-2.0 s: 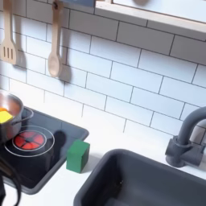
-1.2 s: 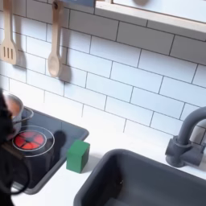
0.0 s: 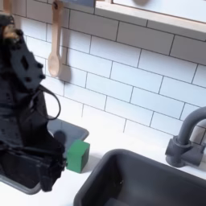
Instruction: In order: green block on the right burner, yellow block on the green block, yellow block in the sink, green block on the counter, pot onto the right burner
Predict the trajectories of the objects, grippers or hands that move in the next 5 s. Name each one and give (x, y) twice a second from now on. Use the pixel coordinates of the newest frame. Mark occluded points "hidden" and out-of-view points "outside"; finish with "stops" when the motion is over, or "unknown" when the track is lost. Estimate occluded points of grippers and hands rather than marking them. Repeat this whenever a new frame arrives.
green block: (78, 156) (78, 156) (78, 156) (78, 156) (78, 156) (78, 156) (78, 156) (77, 156) (74, 154) (66, 149) (58, 144)
gripper: (25, 174) (37, 160) (45, 153) (60, 143) (76, 140) (78, 144) (79, 150) (78, 152) (78, 151) (77, 150) (60, 137)

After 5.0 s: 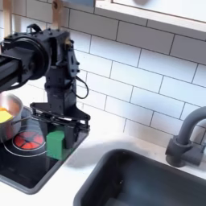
green block: (58, 144) (51, 145) (44, 147) (41, 150) (40, 151) (40, 150) stops
gripper: (60, 137) (45, 135) (43, 140) (42, 144) (41, 147) (44, 146) (52, 115) (40, 88) (20, 82) (7, 88) outside

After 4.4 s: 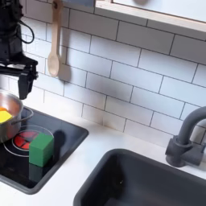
gripper: (9, 86) outside outside outside (4, 99) (1, 93) (2, 99) outside outside outside outside

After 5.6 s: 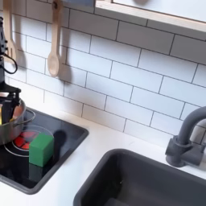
yellow pentagonal block: (4, 123) (4, 123) (4, 123) (4, 123) (5, 123) (7, 125) (5, 123) (3, 123) (3, 123) (6, 117) (12, 106)
steel pot: (8, 118) (8, 118) (8, 118) (9, 118) (9, 119) (14, 121) (12, 120) stops
gripper: outside outside outside outside (2, 110) (8, 114) (3, 113) (1, 116) (1, 117) (4, 109) (7, 98)

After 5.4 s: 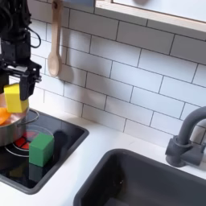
yellow pentagonal block: (16, 98) (24, 90) (38, 98) (43, 110) (39, 117) (40, 119) (40, 122) (41, 123) (43, 124) (44, 125) (44, 127)
gripper: (14, 87) (21, 76) (37, 86) (41, 96) (36, 109) (38, 119) (40, 113) (37, 113) (37, 119) (41, 117) (42, 115)

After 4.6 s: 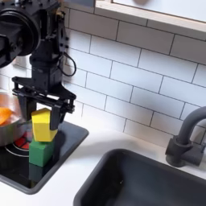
yellow pentagonal block: (45, 125) (44, 127) (43, 130) (42, 132) (42, 133) (41, 132) (41, 132) (41, 132) (41, 132) hidden (41, 132)
gripper: (42, 116) (43, 113) (42, 116) (40, 121) (39, 122) (39, 119) (40, 113) (43, 98) (37, 81) (27, 106) outside

